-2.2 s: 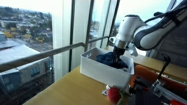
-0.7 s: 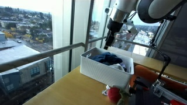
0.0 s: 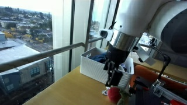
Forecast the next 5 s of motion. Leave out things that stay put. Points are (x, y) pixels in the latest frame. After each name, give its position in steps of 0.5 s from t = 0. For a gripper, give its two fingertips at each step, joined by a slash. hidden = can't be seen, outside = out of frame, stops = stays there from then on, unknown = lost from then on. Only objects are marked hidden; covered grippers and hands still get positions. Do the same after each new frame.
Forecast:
red plush radish with green leaves: (118, 96) (118, 96) (118, 96) (117, 96) (112, 97) (107, 81) (112, 55) (118, 54) (121, 65) (121, 69) (121, 70)
gripper: (105, 69)/(107, 84) (110, 83)/(114, 99) (114, 88)/(117, 103) (114, 92)/(116, 104) (111, 94)/(111, 98) (104, 78)/(105, 81) (108, 50)/(108, 51) (115, 51)/(114, 52) (117, 67)/(117, 69) (117, 79)/(117, 80) (117, 74)/(116, 80)

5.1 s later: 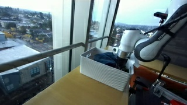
red plush radish with green leaves: (121, 70) (122, 67) (122, 67) (122, 67) (122, 67) (122, 67) (121, 68) (121, 69) (114, 70) (107, 71) (100, 72)
gripper: (117, 72)/(116, 78) (117, 64)/(115, 70) (116, 62)/(115, 68) (118, 53)/(116, 59) (121, 58)/(121, 65) (124, 66)/(124, 74) (121, 68)/(121, 73) (121, 72)/(121, 73) (119, 59)/(119, 60) (113, 47)/(113, 49) (101, 69)/(101, 72)

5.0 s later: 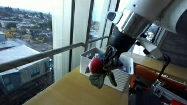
red plush radish with green leaves: (100, 72) (96, 86) (93, 101) (93, 101) (93, 101) (93, 101) (93, 101) (98, 86) (107, 59) (113, 53) (117, 61)
gripper: (101, 69)/(101, 72) (95, 95)/(94, 98) (91, 96)/outside (89, 83)/(85, 99) (89, 82)/(86, 97) (91, 91)/outside (90, 101)/outside (89, 89)/(89, 91) (102, 54)/(101, 55) (117, 37)/(116, 38) (117, 54)/(116, 55)

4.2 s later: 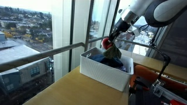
red plush radish with green leaves: (110, 49) (115, 56) (118, 63) (119, 64) (120, 65) (120, 65) (120, 65) (120, 65) (119, 66) (119, 67) (116, 62)
gripper: (108, 44)/(108, 44) (118, 42)/(117, 43) (117, 61)/(116, 62) (117, 66)/(116, 69) (118, 58)/(115, 64) (120, 46)/(117, 50) (120, 47)/(118, 52) (120, 56)/(118, 62) (118, 65)/(116, 70) (117, 69)/(116, 71) (115, 61)/(114, 62)

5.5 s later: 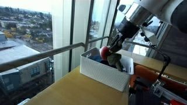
red plush radish with green leaves: (110, 57) (99, 81) (96, 101) (94, 101) (92, 100) (91, 100) (91, 100) (91, 100) (89, 97) (93, 70) (107, 53)
gripper: (108, 53)/(107, 54) (96, 77)/(95, 79) (90, 102)/(89, 104) outside (82, 92)/(77, 103) (83, 82)/(77, 96) (86, 86)/(81, 101) (88, 99)/outside (84, 102)/outside (89, 72)/(88, 74) (104, 47)/(103, 49)

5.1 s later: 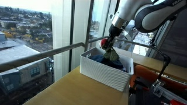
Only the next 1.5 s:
red plush radish with green leaves: (109, 51) (112, 60) (113, 65) (113, 63)
gripper: (106, 47)/(105, 48) (112, 61)/(111, 63) (111, 68)/(111, 70) (113, 65)/(110, 70)

